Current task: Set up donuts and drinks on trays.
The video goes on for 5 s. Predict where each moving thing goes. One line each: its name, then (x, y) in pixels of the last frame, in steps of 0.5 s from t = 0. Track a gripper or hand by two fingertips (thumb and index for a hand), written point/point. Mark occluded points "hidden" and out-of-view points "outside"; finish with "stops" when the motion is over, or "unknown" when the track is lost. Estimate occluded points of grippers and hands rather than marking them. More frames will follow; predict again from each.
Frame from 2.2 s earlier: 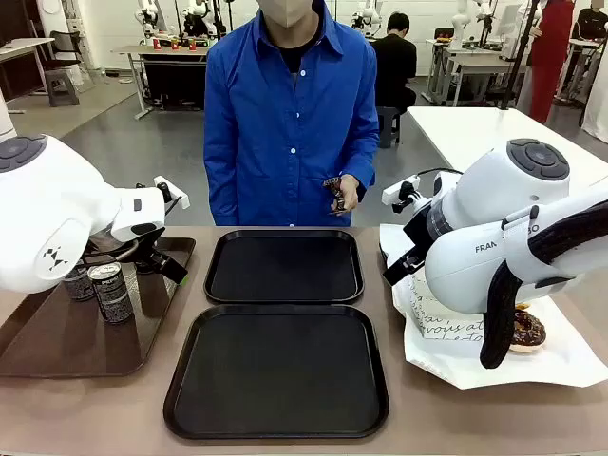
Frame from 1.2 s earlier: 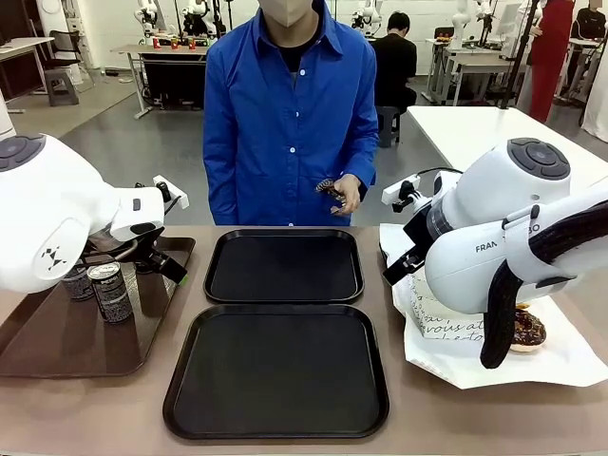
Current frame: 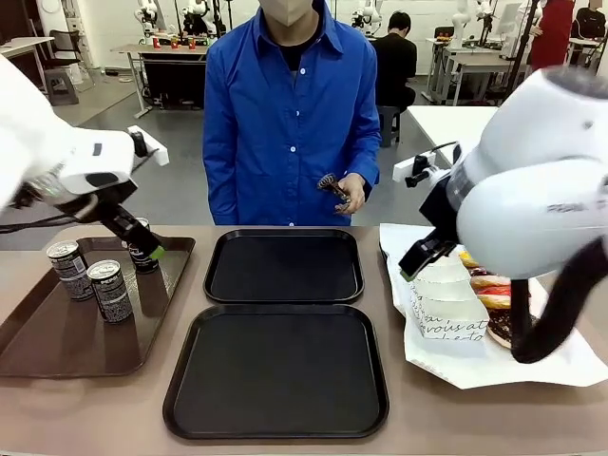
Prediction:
metal tongs: (335, 192) (335, 193) (333, 195) (334, 194) (335, 193) (350, 190) (395, 189) (485, 210) (503, 228) (495, 218) (477, 205)
yellow glazed donut: (481, 259) (481, 259) (481, 259) (481, 259) (481, 259) (481, 259) (481, 259) (481, 259) (481, 256) (478, 239) (468, 211)
white paper donut holder: (434, 264) (434, 264) (434, 264) (434, 264) (434, 264) (434, 264) (434, 264) (434, 264) (434, 264) (431, 261) (424, 252)
hand on the left: outside outside outside outside outside outside outside outside outside (278, 213)/(274, 222) (343, 221)/(343, 234)
hand on the right: (338, 206)/(347, 210) (337, 207)/(346, 211) (336, 209)/(345, 212) (337, 209)/(345, 212) (338, 208)/(346, 211) (354, 198)/(362, 207) (400, 184)/(410, 202) (483, 198)/(503, 213) (498, 215)/(518, 226) (490, 208)/(506, 217) (470, 200)/(481, 210)
robot's left gripper: (157, 255)/(126, 229) (115, 262)/(83, 234) (119, 255)/(86, 236) (74, 181)/(58, 211) (4, 183)/outside outside outside outside outside outside outside
robot's right gripper: (440, 253)/(404, 275) (499, 266)/(457, 296) (492, 266)/(449, 287) (539, 247)/(514, 216) (606, 276)/(600, 231) outside outside stops

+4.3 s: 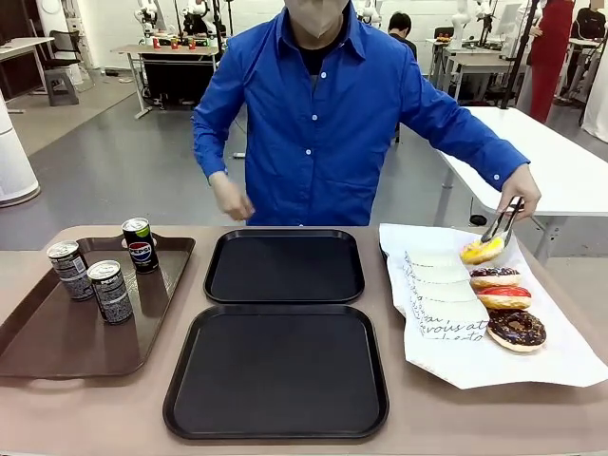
metal tongs: (502, 223) (484, 210) (466, 196) (408, 185) (351, 178) (350, 172) (361, 165) (373, 159) (369, 159) (359, 160) (351, 162)
yellow glazed donut: (483, 251) (472, 222) (462, 194) (394, 177) (310, 173) (299, 195) (306, 222) (313, 250) (320, 267) (323, 274) (323, 274)
white paper donut holder: (434, 264) (427, 255) (419, 247) (305, 228) (276, 214) (287, 227) (301, 245) (315, 263) (322, 276) (324, 281) (324, 281)
hand on the left: (253, 210)/(247, 218) (317, 218)/(316, 229) (381, 225)/(384, 241) (289, 208)/(284, 217) (258, 196)/(256, 208) (266, 210)/(268, 224) (278, 228)/(283, 243) (291, 247)/(298, 263) (276, 217)/(276, 229) (238, 217)/(234, 225) outside
hand on the right: (499, 212)/(516, 220) (478, 203)/(491, 213) (457, 195)/(467, 205) (413, 184)/(415, 199) (363, 174)/(360, 188) (361, 173)/(356, 185) (370, 175)/(363, 185) (379, 177)/(371, 185) (375, 175)/(364, 184) (365, 177)/(352, 186) (357, 179)/(345, 188)
robot's left gripper: outside outside outside (102, 233)/(53, 236) (125, 257)/(78, 259) (125, 257)/(79, 259) (125, 258)/(79, 257) (130, 266)/(82, 261) (130, 271)/(81, 269) (129, 278)/(81, 278) (130, 283)/(81, 285)

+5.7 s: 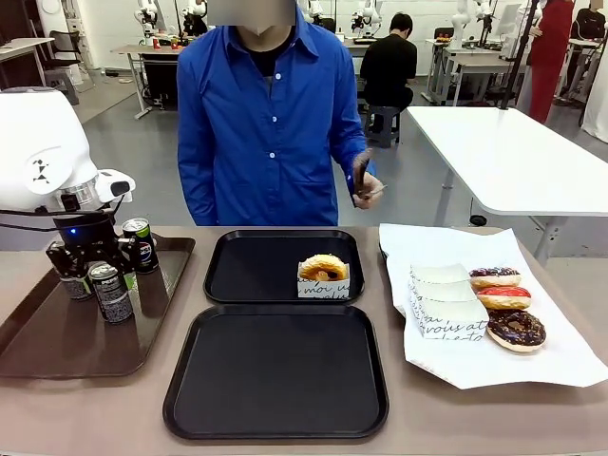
metal tongs: (364, 179) (435, 195) (509, 216) (532, 231) (517, 218) (480, 198) (447, 187) (421, 182) (388, 177) (332, 176) (320, 180)
chocolate sprinkle donut: (494, 278) (494, 278) (494, 278) (493, 276) (489, 252) (478, 208) (453, 180) (417, 171) (369, 163) (288, 166) (269, 194)
white paper donut holder: (440, 281) (440, 281) (440, 281) (440, 281) (440, 281) (440, 281) (440, 281) (346, 248) (269, 220) (265, 209) (268, 210)
black Pepsi can: (110, 292) (112, 292) (86, 272) (69, 252) (114, 245) (189, 241) (234, 251) (221, 253) (194, 256) (136, 262) (158, 258)
hand on the left: outside outside outside (239, 226)/(234, 234) (251, 220)/(247, 230) (303, 213)/(304, 224) (411, 256)/(421, 266) (327, 229)/(326, 240) (259, 203)/(249, 216) (253, 188)/(247, 202) (253, 188)/(249, 203)
hand on the right: (361, 189)/(368, 198) (435, 185)/(453, 199) (509, 207)/(527, 220) (532, 223)/(544, 240) (513, 208)/(528, 222) (467, 191)/(487, 199) (434, 184)/(446, 198) (418, 182)/(424, 197) (394, 178)/(394, 193) (344, 169)/(340, 184) (332, 170)/(326, 185)
robot's left gripper: (118, 289)/(105, 290) (121, 287)/(103, 288) (99, 265)/(66, 264) (80, 253)/(45, 251) (133, 236)/(101, 232) (211, 238)/(184, 234) (247, 250)/(222, 246) (237, 246)/(213, 243) (190, 255)/(165, 248) (155, 264)/(130, 255) (171, 258)/(147, 250)

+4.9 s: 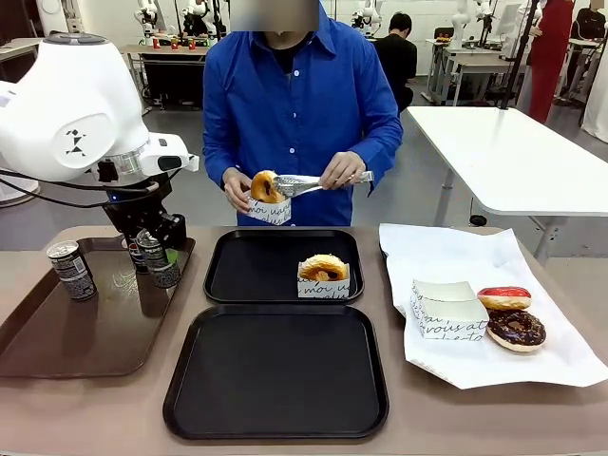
metal tongs: (318, 182) (329, 169) (363, 166) (363, 163) (355, 160) (347, 156) (351, 157) (373, 166) (451, 202) (529, 238) (538, 250)
chocolate sprinkle donut: (269, 191) (267, 205) (313, 235) (322, 244) stops
white paper donut holder: (268, 208) (269, 220) (312, 244) (322, 252) stops
black Pepsi can: (159, 258) (158, 258) (158, 257) (175, 245) (199, 236) (234, 252) stops
hand on the left: (253, 185)/(249, 200) (252, 197)/(249, 214) (292, 231)/(294, 245) outside outside outside outside outside outside outside (243, 226)/(237, 235)
hand on the right: (330, 170)/(322, 184) (342, 171)/(341, 190) (368, 173)/(364, 189) (368, 175)/(360, 187) (361, 175)/(349, 185) (353, 174)/(342, 181) (356, 174)/(345, 182) (371, 178)/(367, 188) (450, 202)/(456, 217) (529, 226)/(545, 246) (536, 237)/(552, 257)
robot's left gripper: (171, 259)/(147, 251) (171, 257)/(146, 249) (171, 257)/(146, 249) (173, 257)/(149, 248) (211, 233)/(189, 225) (245, 253)/(225, 246) (253, 256)/(225, 246) (250, 244)/(216, 232) (215, 257)/(180, 243) (184, 275)/(149, 260) (191, 272)/(156, 257)

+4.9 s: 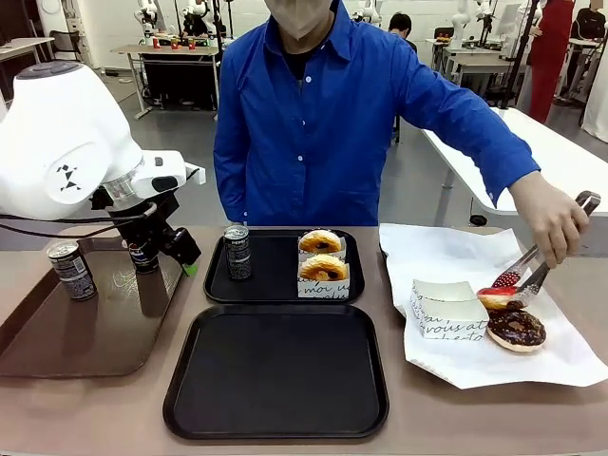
metal tongs: (541, 256) (527, 226) (460, 197) (430, 199) (423, 198) (403, 182) (357, 165) (328, 158) (324, 156) (342, 159) (370, 166)
red glazed donut: (502, 298) (496, 263) (476, 194) (451, 191) (445, 187) (413, 165) (329, 146) (278, 155) (267, 168) (282, 217) (309, 296)
white paper donut holder: (445, 299) (445, 299) (445, 299) (445, 299) (429, 283) (333, 208) (282, 188) (268, 188) (271, 186) (287, 232) (313, 313)
hand on the left: (244, 226)/(238, 235) (238, 225)/(230, 235) (286, 177)/(288, 189) (390, 252)/(400, 263) (410, 259)/(410, 280) (316, 186)/(313, 207) (267, 167)/(262, 181) (253, 165)/(250, 177) (251, 162)/(251, 176) (263, 207)/(265, 226) (285, 284)/(287, 311)
hand on the right: (539, 243)/(553, 265) (527, 212)/(547, 226) (448, 193)/(463, 200) (414, 197)/(426, 205) (406, 196)/(417, 205) (397, 187)/(400, 198) (361, 166)/(359, 178) (338, 152)/(332, 165) (338, 151)/(332, 163) (351, 160)/(347, 171) (370, 173)/(366, 183)
robot's left gripper: (191, 272)/(156, 257) (179, 253)/(141, 241) (102, 211)/(57, 213) (67, 226)/(15, 228) (67, 226)/(15, 228) (76, 228)/(26, 230) (85, 241)/(39, 241) (85, 255)/(40, 255) (84, 260)/(40, 262) (87, 263)/(54, 265) (82, 262)/(56, 264)

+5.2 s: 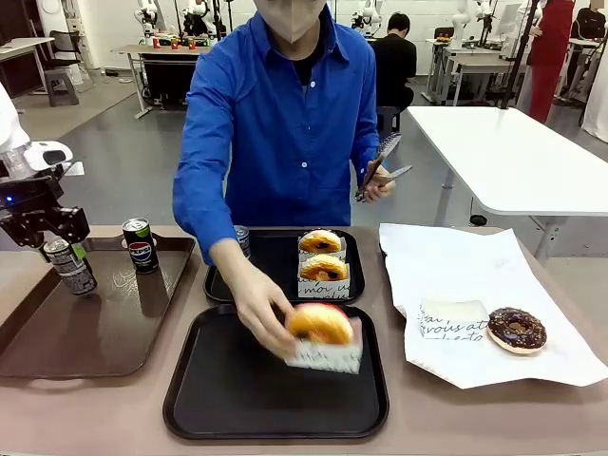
metal tongs: (381, 168) (382, 168) (374, 166) (356, 159) (351, 156) (354, 156) (368, 160) (383, 164) (394, 167) (403, 170) (406, 172)
red glazed donut: (320, 328) (327, 366) (331, 390) stops
white paper donut holder: (324, 346) (329, 378) (332, 398) stops
white paper donut holder: (453, 320) (453, 320) (453, 320) (453, 320) (453, 320) (453, 320) (453, 320) (453, 320) (453, 320) (444, 296) (430, 259)
black Pepsi can: (70, 265) (29, 245) (10, 232) (25, 227) (91, 242) (193, 270) (227, 293) (240, 310) (194, 309) (120, 302) (111, 298)
hand on the left: (294, 315)/(295, 345) (288, 301)/(285, 327) (270, 277)/(265, 297) (235, 239)/(229, 250) outside outside outside outside (382, 237)/(386, 253) (420, 286)/(426, 302) (405, 252)/(408, 270)
hand on the right: (377, 179)/(373, 188) (377, 178)/(372, 189) (371, 177)/(365, 187) (357, 174)/(348, 183) (353, 173)/(342, 181) (355, 173)/(344, 181) (366, 174)/(358, 183) (379, 176)/(374, 185) (389, 175)/(384, 186) (396, 176)/(392, 187) (398, 177)/(395, 188)
robot's left gripper: (80, 258)/(53, 260) (31, 225)/outside (8, 221)/outside (13, 221)/outside (110, 224)/(82, 214) (207, 262)/(187, 247) (242, 297)/(225, 281) (246, 309)/(231, 293) (218, 300)/(202, 284) (117, 294)/(97, 279) (119, 296)/(99, 281)

